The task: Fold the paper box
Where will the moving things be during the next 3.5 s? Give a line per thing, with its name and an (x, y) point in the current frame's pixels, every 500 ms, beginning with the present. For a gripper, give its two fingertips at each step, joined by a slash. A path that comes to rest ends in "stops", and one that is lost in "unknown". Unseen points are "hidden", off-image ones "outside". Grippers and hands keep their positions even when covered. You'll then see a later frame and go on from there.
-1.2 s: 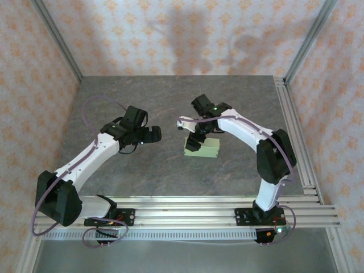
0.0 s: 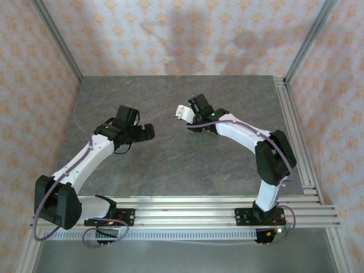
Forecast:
robot's left gripper: (130, 136)/(150, 132) (128, 138)/(149, 133) (127, 139)/(147, 133) (122, 138)/(142, 132) (109, 130)/(130, 126) (109, 129)/(129, 128) (112, 129)/(132, 129) (112, 129)/(131, 128)
robot's right gripper: (191, 123)/(193, 117) (189, 118)/(192, 111) (184, 127)/(186, 120) (176, 137)/(181, 119) (189, 127)/(205, 113) (241, 123)/(262, 124) (246, 124)/(265, 128) (246, 124)/(265, 128)

